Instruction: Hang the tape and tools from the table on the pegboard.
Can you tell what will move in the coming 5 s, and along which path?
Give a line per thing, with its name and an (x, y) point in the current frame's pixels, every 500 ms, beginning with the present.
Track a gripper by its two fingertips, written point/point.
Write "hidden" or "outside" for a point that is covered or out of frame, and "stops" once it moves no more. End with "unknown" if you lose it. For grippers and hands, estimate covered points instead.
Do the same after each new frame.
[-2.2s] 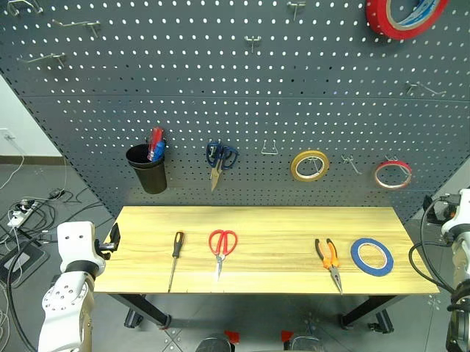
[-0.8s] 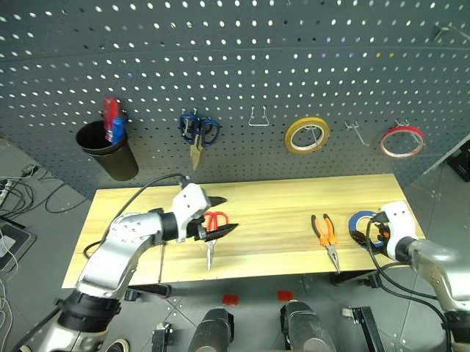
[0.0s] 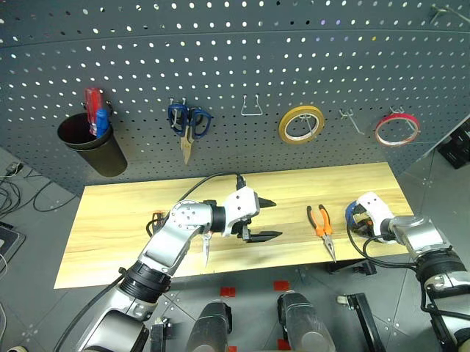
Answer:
blue tape roll: (365, 219) (365, 187) (365, 146) (354, 131) (342, 132) (350, 129) (348, 131) (347, 132) (352, 132) (344, 132) (343, 132)
orange-handled pliers: (322, 231) (322, 230) (321, 229) (320, 227) (318, 227) (313, 218) (287, 172) (261, 126) (236, 58) (243, 77) (248, 93)
left gripper: (277, 205)/(283, 233) (278, 186)/(287, 214) (278, 163)/(292, 190) (264, 162)/(278, 188) (243, 183)/(253, 208) (243, 190)/(252, 215) (219, 183)/(234, 205) (195, 177)/(217, 196) (195, 150)/(220, 169) (199, 145)/(224, 163) (196, 175)/(224, 186)
right gripper: (351, 226)/(360, 213) (347, 197)/(357, 189) (341, 160)/(353, 156) (334, 176)/(350, 169) (320, 224)/(344, 214) (299, 218)/(323, 214) (276, 176)/(295, 173) (253, 134)/(266, 131) (229, 72)/(242, 68) (236, 90)/(252, 87) (240, 153)/(258, 141)

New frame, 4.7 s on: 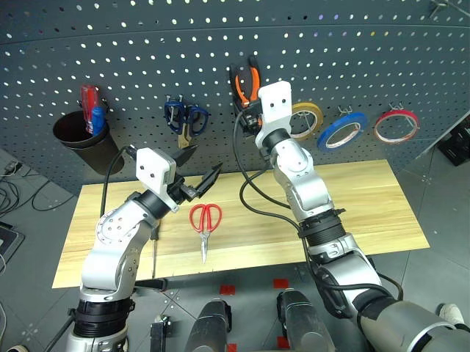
blue tape roll: (342, 132) (343, 132) (351, 132) (355, 132) (350, 134) (354, 133) (351, 134) (357, 133) (350, 133) (351, 133) (354, 133)
red-handled scissors: (205, 229) (205, 229) (206, 229) (207, 228) (208, 229) (206, 230) (207, 221) (200, 194) (192, 153) (190, 149) (183, 143)
left gripper: (198, 145)/(223, 162) (195, 195)/(224, 201) (195, 228)/(225, 231) (195, 238)/(218, 241) (203, 234)/(215, 235) (201, 235)/(210, 237) (201, 227)/(208, 230) (193, 199)/(201, 203) (183, 157)/(195, 163) (181, 154)/(194, 160) (172, 149)/(188, 156)
right gripper: (239, 106)/(257, 103) (240, 183)/(258, 166) (243, 229)/(260, 204) (245, 235)/(261, 210) (244, 246)/(258, 220) (248, 238)/(263, 212) (251, 225)/(267, 199) (252, 217)/(268, 190) (246, 213)/(261, 180) (243, 201)/(260, 166) (240, 187)/(258, 154)

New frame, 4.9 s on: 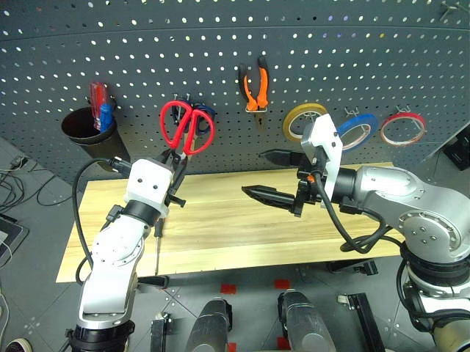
orange-handled pliers: (256, 92) (256, 92) (256, 92) (254, 92) (254, 90) (255, 86) (255, 84) (261, 93) (263, 106) (261, 114) (255, 117)
red-handled scissors: (182, 143) (188, 142) (191, 146) (188, 138) (188, 131) (185, 127) (184, 127) (194, 132) (201, 140) (201, 145) (196, 149)
black and orange screwdriver: (158, 238) (158, 238) (158, 238) (157, 239) (157, 237) (155, 235) (151, 234) (162, 208) (119, 112) (79, 65) (87, 82)
left gripper: (171, 149)/(187, 156) (177, 147)/(191, 155) (178, 150)/(198, 159) (152, 193)/(184, 196) (132, 219)/(167, 220) (135, 224)/(161, 224) (144, 224)/(157, 224) (158, 198)/(169, 199) (110, 104)/(128, 107) (67, 55)/(87, 59) (71, 66)/(94, 69)
right gripper: (241, 188)/(258, 155) (238, 184)/(256, 151) (235, 180)/(253, 147) (233, 193)/(252, 164) (224, 215)/(243, 186) (212, 233)/(228, 200) (210, 234)/(223, 197) (220, 207)/(232, 168) (227, 171)/(241, 131) (218, 155)/(234, 115) (208, 158)/(223, 116)

